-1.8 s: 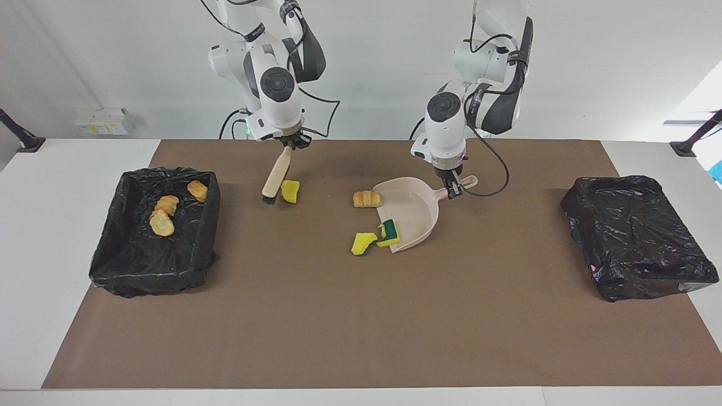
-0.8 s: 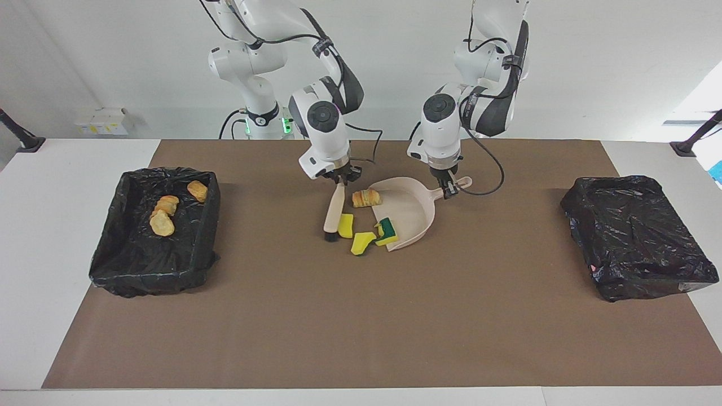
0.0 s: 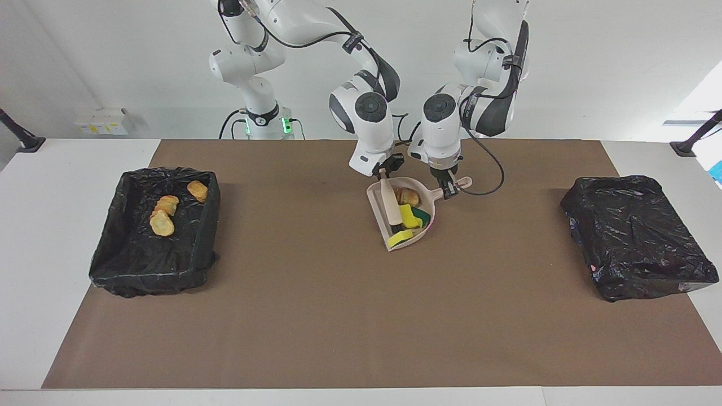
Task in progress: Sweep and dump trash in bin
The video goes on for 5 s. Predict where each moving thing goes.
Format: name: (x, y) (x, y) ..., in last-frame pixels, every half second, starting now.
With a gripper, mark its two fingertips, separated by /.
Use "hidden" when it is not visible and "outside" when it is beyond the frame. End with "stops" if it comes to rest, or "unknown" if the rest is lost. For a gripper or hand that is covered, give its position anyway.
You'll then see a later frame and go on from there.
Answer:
beige hand brush: (389, 202) (372, 196) (360, 188) (350, 205) (366, 197) (385, 182) (393, 168) (392, 161) stops
beige dustpan: (407, 210) (407, 210) (407, 210) (421, 210) (467, 199) (529, 191) (619, 193) (666, 204) (675, 201) (686, 192) (695, 186)
striped bread roll: (406, 196) (404, 197) (404, 197) (420, 196) (463, 184) (520, 175) (605, 178) (654, 189) (640, 191) (627, 192) (618, 193)
yellow sponge piece: (410, 217) (394, 216) (385, 218) (391, 221) (437, 212) (502, 205) (602, 208) (640, 220) (634, 221) (635, 223) (639, 226)
yellow sponge piece: (400, 238) (397, 239) (396, 239) (410, 239) (461, 231) (532, 225) (637, 223) (678, 233) (680, 231) (675, 235) (677, 248)
green and yellow sponge piece: (419, 218) (416, 220) (415, 220) (429, 221) (477, 211) (542, 202) (639, 202) (688, 211) (691, 209) (697, 203) (703, 197)
robot's left gripper: (443, 191)/(447, 198) (443, 191)/(447, 199) (445, 192)/(449, 199) (466, 191)/(471, 199) (511, 169)/(516, 177) (576, 159)/(585, 168) (661, 159)/(673, 165) outside outside outside outside
robot's right gripper: (377, 177)/(385, 175) (355, 166)/(363, 165) (345, 162)/(353, 160) (335, 184)/(342, 182) (350, 184)/(358, 182) (379, 157)/(386, 156) (386, 146)/(394, 146) (376, 144)/(402, 143) (338, 143)/(369, 139) (281, 158)/(315, 148) (220, 170)/(259, 163)

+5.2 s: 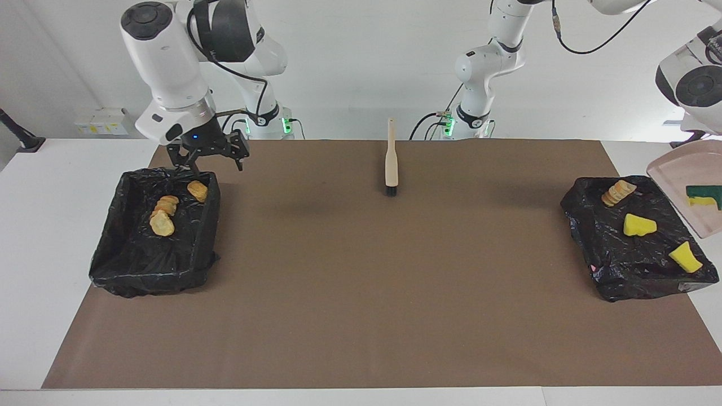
beige dustpan: (696, 185) (690, 184) (685, 192) (664, 206) (600, 225) (512, 245) (476, 255) (411, 270) (402, 273) stops
green and yellow sponge piece: (704, 196) (684, 198) (635, 240) stops
robot's left gripper: outside outside outside (696, 161)/(709, 168) (572, 185)/(586, 189) (473, 207)/(485, 208) (419, 220)/(430, 221) (393, 232)/(404, 232) (399, 233)/(430, 232) (473, 207)/(508, 204) (552, 150)/(591, 151)
robot's right gripper: (200, 174)/(240, 168) (162, 168)/(203, 167) (170, 165)/(211, 163) stops

